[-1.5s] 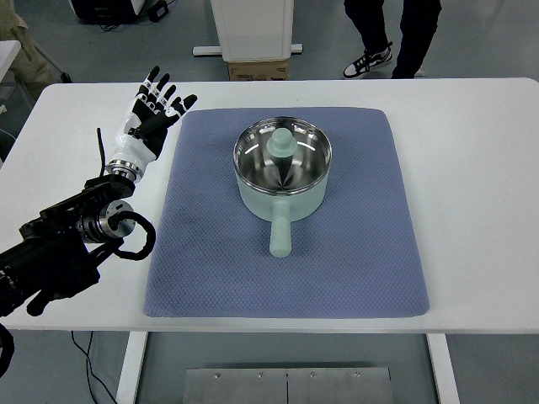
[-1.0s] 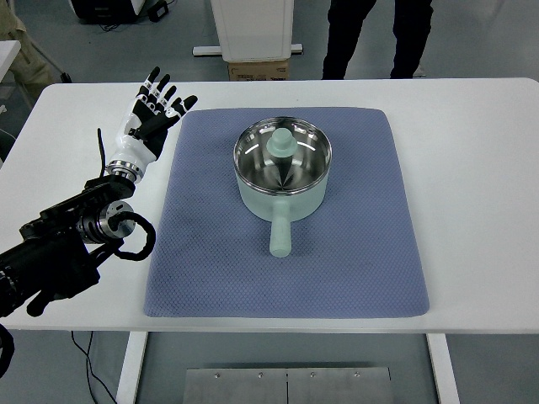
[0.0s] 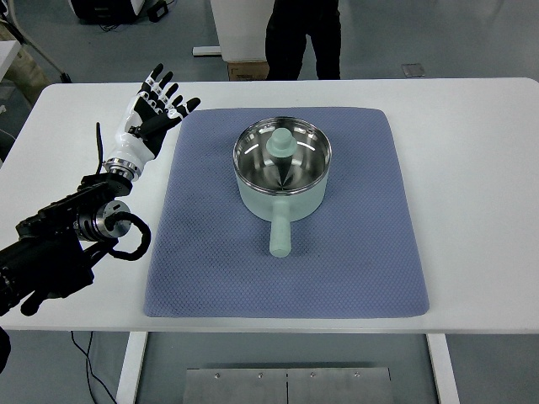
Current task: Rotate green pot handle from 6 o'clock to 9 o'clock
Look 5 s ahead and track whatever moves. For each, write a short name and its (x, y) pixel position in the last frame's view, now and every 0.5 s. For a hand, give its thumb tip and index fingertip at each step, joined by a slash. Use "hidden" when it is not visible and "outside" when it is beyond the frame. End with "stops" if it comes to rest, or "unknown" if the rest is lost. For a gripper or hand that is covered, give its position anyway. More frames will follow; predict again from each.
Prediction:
black and white robot hand: (199, 100)/(161, 66) (191, 96)/(152, 61) (182, 92)/(143, 56) (171, 71)/(132, 26) (180, 62)/(145, 5) (208, 59)/(179, 0) (233, 74)/(222, 0) (259, 91)/(265, 0) (284, 133)/(319, 20) (294, 190)/(356, 81) (296, 233)/(377, 141)

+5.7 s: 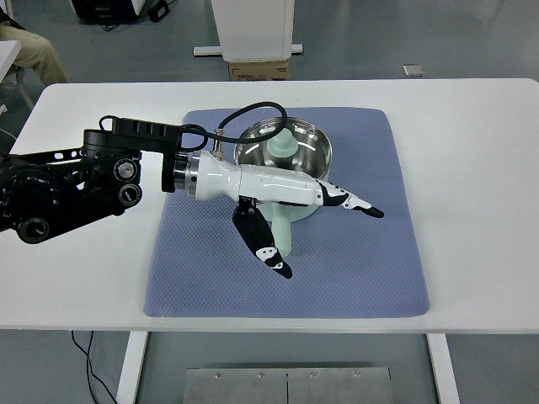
black and white robot hand: (291, 277)/(382, 215) (275, 285)/(367, 246) (258, 287)/(347, 263) (249, 288)/(337, 272) (248, 291)/(337, 280) (243, 285)/(329, 276) (235, 279)/(321, 272) (225, 272)/(311, 267) (216, 261)/(302, 257) (214, 253)/(299, 252) (215, 257)/(300, 259)

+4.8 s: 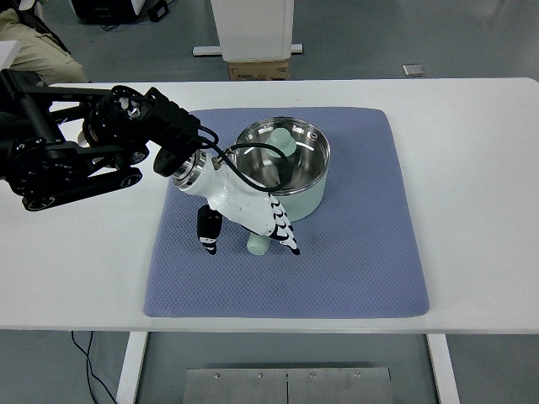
green pot with lid: (279, 174) (279, 174) (277, 174) (276, 174) (274, 173) (271, 172) (268, 171) (264, 168) (261, 165) stops
black and white robot hand: (213, 253)/(298, 254) (217, 263)/(304, 267) (205, 260)/(290, 270) (193, 257)/(276, 272) (183, 251)/(264, 266) (172, 244)/(252, 259) (159, 234)/(239, 248) (145, 221)/(224, 233) (137, 213)/(215, 223) (143, 224)/(222, 234) (150, 236)/(229, 245)

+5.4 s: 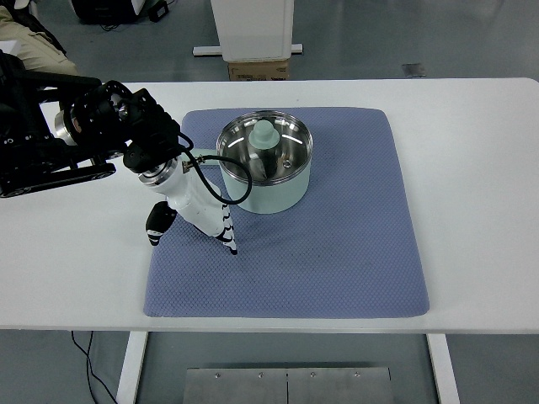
black and white robot hand: (155, 245)/(235, 253) (219, 267)/(310, 252) (285, 230)/(361, 165) (300, 161)/(340, 73) (270, 120)/(280, 46) (239, 78)/(220, 18) (216, 72)/(189, 22) (198, 79)/(166, 37) (185, 83)/(150, 47) (177, 84)/(142, 51) (170, 92)/(135, 62)

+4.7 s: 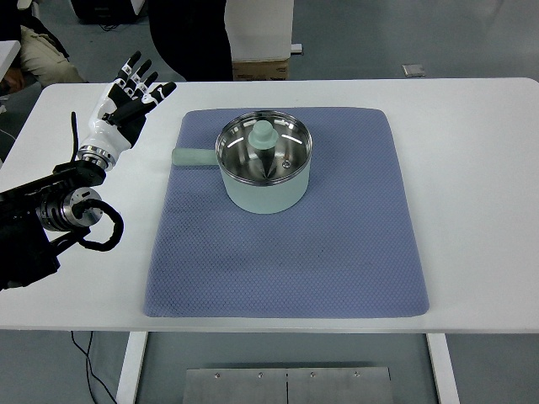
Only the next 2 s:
black and white robot hand: (174, 85)/(139, 53) (168, 97)/(132, 68) (171, 95)/(135, 67) (187, 98)/(150, 74) (194, 98)/(157, 75)

